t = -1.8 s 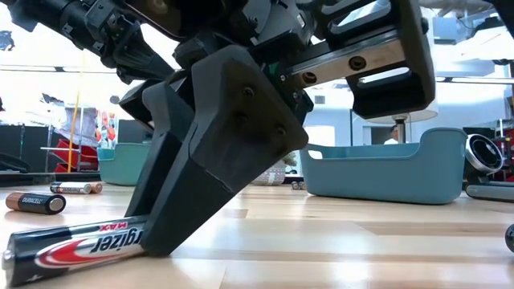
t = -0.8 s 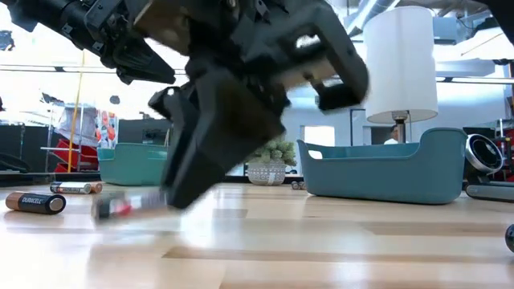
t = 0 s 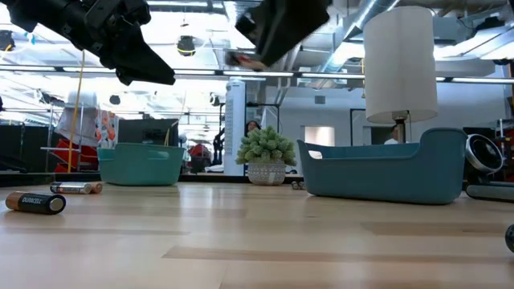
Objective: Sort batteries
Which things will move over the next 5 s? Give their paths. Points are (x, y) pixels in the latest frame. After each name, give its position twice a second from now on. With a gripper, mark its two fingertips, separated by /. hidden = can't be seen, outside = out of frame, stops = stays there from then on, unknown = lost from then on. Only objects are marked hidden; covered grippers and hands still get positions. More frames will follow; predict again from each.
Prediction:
Energizer Max battery: (247, 62) (303, 92) (341, 111) (350, 122) (359, 145) hidden hidden hidden hidden hidden hidden
robot's left gripper: (174, 82)/(173, 76) (173, 82)/(173, 76) (174, 82)/(173, 76) (173, 83)/(173, 77) (172, 85)/(172, 79) (172, 85)/(172, 79) (165, 96)/(163, 90) (141, 127)/(133, 123) (79, 115)/(51, 105) outside outside
robot's right gripper: (269, 63)/(261, 67) (322, 98)/(317, 100) (355, 118)/(351, 120) (363, 123)/(360, 124) (363, 127)/(360, 128) (363, 127)/(359, 128) (320, 53)/(314, 60) outside outside outside outside

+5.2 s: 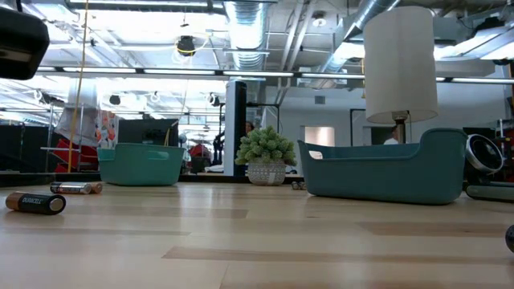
silver battery: hidden hidden hidden hidden hidden hidden hidden (62, 144) (293, 90) (323, 95) (343, 100)
robot's left gripper: outside outside outside outside outside outside outside (85, 141)/(70, 143) (288, 93)/(287, 94) (323, 83)/(324, 82) (342, 105)/(343, 104)

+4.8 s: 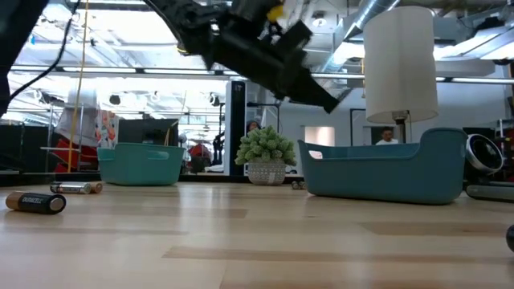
robot's left gripper: (336, 101)/(337, 101) (340, 106)/(343, 106) (331, 112)/(335, 111) (274, 89)/(276, 88) (214, 66)/(215, 65) (185, 63)/(185, 61) (174, 69)/(174, 68) (155, 54)/(155, 52) stops
robot's right gripper: outside outside outside outside (308, 0)/(304, 4) (242, 16)/(246, 21) (168, 47)/(175, 51) (112, 68)/(124, 75) (42, 115)/(75, 123) (42, 136)/(77, 144) (27, 133)/(67, 143)

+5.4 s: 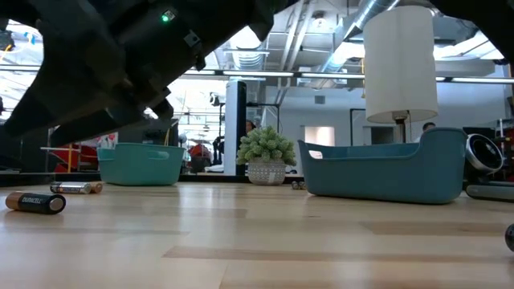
black and copper Duracell battery: (35, 202) (35, 202) (37, 202) (40, 202) (41, 202) (42, 201) (43, 200) (50, 185) (66, 148) (82, 112) (124, 113)
robot's left gripper: (151, 57)/(151, 55) (151, 56)/(150, 54) (150, 61)/(149, 58) (151, 59)/(150, 57) (150, 61)/(150, 58) (151, 59)/(150, 56) (151, 58)/(150, 56) (151, 58)/(150, 56) (151, 58)/(150, 56) (154, 49)/(153, 46) (146, 7)/(146, 4)
robot's right gripper: (15, 124)/(60, 136) (1, 171)/(57, 172) (13, 200)/(67, 194) (17, 205)/(71, 198) (22, 204)/(75, 196) (46, 208)/(76, 203) (53, 207)/(63, 205) (53, 195)/(61, 194) (49, 158)/(56, 158) (78, 102)/(83, 102) (137, 112)/(139, 111)

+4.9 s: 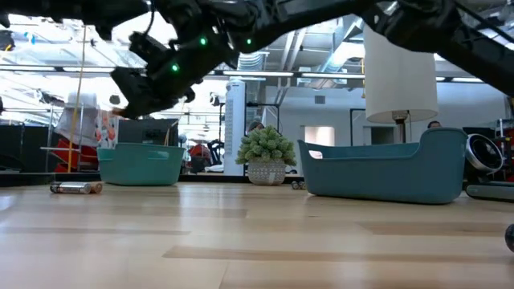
robot's left gripper: (150, 12)/(149, 8) (144, 14)/(143, 11) (143, 23)/(143, 20) (143, 27)/(142, 24) (167, 48)/(166, 46) (200, 64)/(200, 63) (216, 77)/(216, 76) (222, 76)/(222, 75) stops
robot's right gripper: (128, 112)/(131, 112) (155, 110)/(159, 110) (152, 104)/(164, 103) (185, 81)/(194, 83) (268, 38)/(269, 45) (317, 11)/(310, 25) (337, 77)/(330, 90) (354, 48)/(342, 74) (383, 29)/(367, 64) (433, 41)/(419, 80) outside/(504, 142)

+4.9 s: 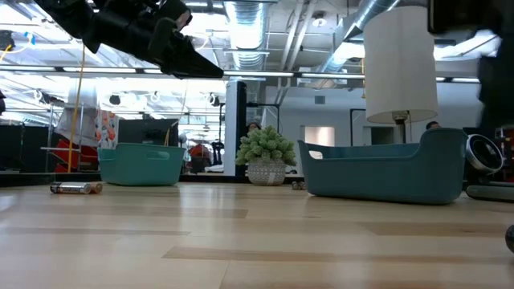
black and copper Duracell battery: (512, 238) (512, 238) (512, 238) (512, 238) (512, 238) (512, 238) (512, 238) (512, 238) (510, 236) (495, 232) (474, 226)
robot's left gripper: (222, 75)/(222, 74) (222, 65)/(221, 64) (212, 45)/(208, 43) (214, 48)/(210, 46) (215, 50)/(212, 49) stops
robot's right gripper: (497, 86)/(487, 125) outside/(501, 144) (455, 60)/(449, 93) (496, 52)/(484, 109) outside outside outside outside (512, 271)/outside (475, 253)/(480, 250) (429, 229)/(434, 226)

